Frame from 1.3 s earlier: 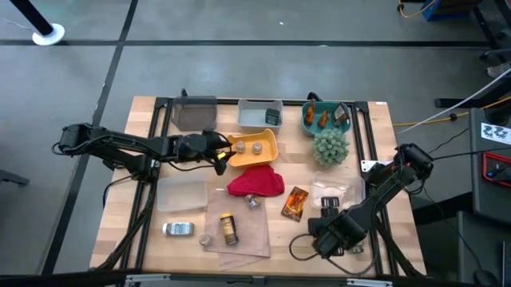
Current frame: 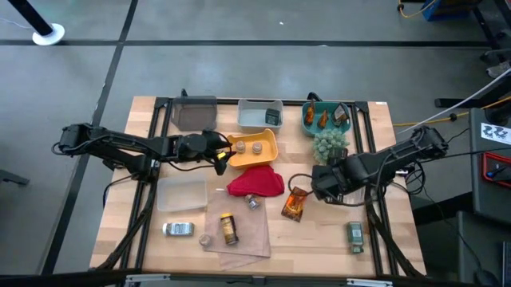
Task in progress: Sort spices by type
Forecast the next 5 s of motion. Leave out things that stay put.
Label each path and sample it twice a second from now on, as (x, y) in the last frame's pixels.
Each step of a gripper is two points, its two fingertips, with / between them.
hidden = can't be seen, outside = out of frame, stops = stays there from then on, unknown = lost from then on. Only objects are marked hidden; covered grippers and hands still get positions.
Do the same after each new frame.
robot's right gripper: (327, 181)/(328, 169) (326, 187)/(327, 176) (324, 189)/(325, 174) (321, 187)/(322, 172) (335, 200)/(339, 185) (337, 228)/(348, 217) (355, 250)/(368, 243) (355, 249)/(369, 243) (344, 250)/(358, 242) (348, 259)/(360, 250) (350, 257)/(363, 249)

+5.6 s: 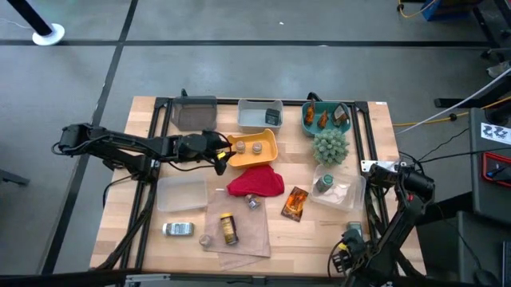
green-capped spice bottle: (355, 237) (354, 237) (353, 237) hidden hidden hidden hidden (353, 203) stops
robot's right gripper: (349, 254)/(364, 250) (347, 251)/(363, 248) (349, 249)/(360, 246) (347, 261)/(358, 257) (346, 249)/(357, 243) (348, 218)/(358, 211) (351, 217)/(358, 208) (354, 213)/(360, 204) (347, 205)/(354, 197) (356, 208)/(363, 201) (355, 210)/(362, 202)

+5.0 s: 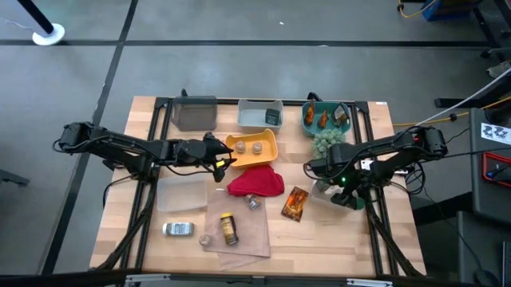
robot's right gripper: (355, 210)/(362, 202) (353, 211)/(362, 201) (354, 206)/(363, 196) (338, 191)/(344, 181) (303, 177)/(303, 163) (298, 197)/(292, 183) (299, 212)/(289, 201) (297, 213)/(287, 203) (297, 214)/(289, 206) (284, 215)/(284, 215) (287, 206)/(287, 206)

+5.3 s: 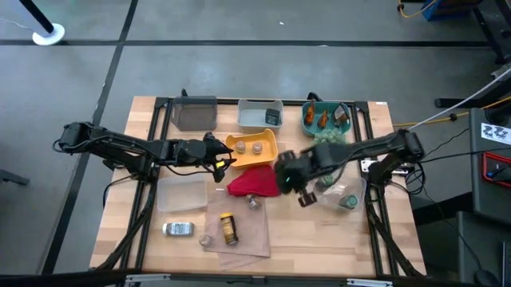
orange-brown spice packet: hidden (298, 142) (310, 116) (316, 109) (309, 118) (308, 123) (307, 126) (305, 128) (304, 129) stops
robot's left gripper: (234, 151)/(237, 159) (234, 151)/(237, 159) (234, 152)/(237, 159) (241, 145)/(244, 152) (265, 119)/(269, 128) (296, 111)/(300, 119) (301, 121)/(302, 131) (301, 123)/(303, 133) (301, 127)/(301, 134) stops
robot's right gripper: (287, 185)/(286, 185) (299, 137)/(298, 136) (309, 114)/(309, 113) (312, 110)/(312, 110) (307, 115)/(307, 114) (305, 121)/(305, 120) (305, 127)/(305, 126) (303, 127)/(303, 126) stops

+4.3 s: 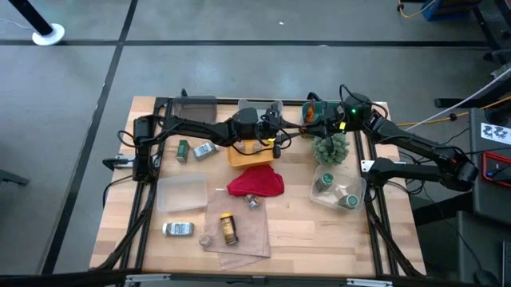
orange-brown spice packet: (303, 130) (301, 129) (299, 129) (298, 127) (297, 124) (298, 124) (298, 123) (299, 119) (304, 110) (316, 101) (325, 98)
robot's left gripper: (301, 128)/(301, 133) (301, 130)/(301, 130) (300, 129)/(300, 129) (294, 119)/(294, 119) (295, 118)/(295, 118) (295, 118)/(295, 118) (297, 120)/(297, 120) (297, 121)/(297, 121) (295, 116)/(297, 122) stops
robot's right gripper: (301, 130)/(301, 129) (302, 130)/(301, 129) (301, 129)/(302, 123) (302, 130)/(302, 123) (302, 123)/(305, 117) (297, 123)/(302, 116) (292, 126)/(297, 119) (295, 121)/(295, 121) (302, 111)/(303, 110) (314, 100)/(315, 99) (324, 99)/(325, 98)

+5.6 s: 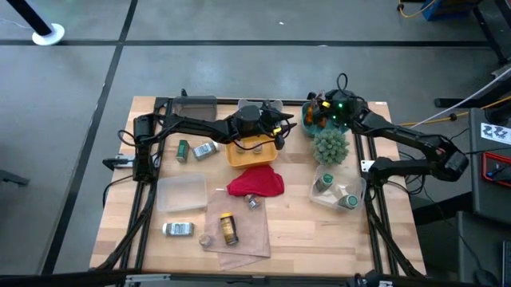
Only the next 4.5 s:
robot's left gripper: (294, 117)/(297, 124) (294, 118)/(296, 124) (294, 118)/(296, 124) (294, 118)/(296, 124) (294, 118)/(296, 124) (294, 118)/(297, 125) (290, 129)/(291, 136) (266, 164)/(265, 172) (242, 188)/(243, 195) (229, 206)/(232, 212)
robot's right gripper: (318, 102)/(320, 101) (318, 104)/(319, 104) (318, 104)/(319, 104) (319, 106)/(320, 106) (317, 108)/(319, 107) (316, 108)/(321, 106) (315, 106)/(320, 103) (309, 113)/(313, 110) (303, 120)/(306, 117) (302, 122)/(305, 119)

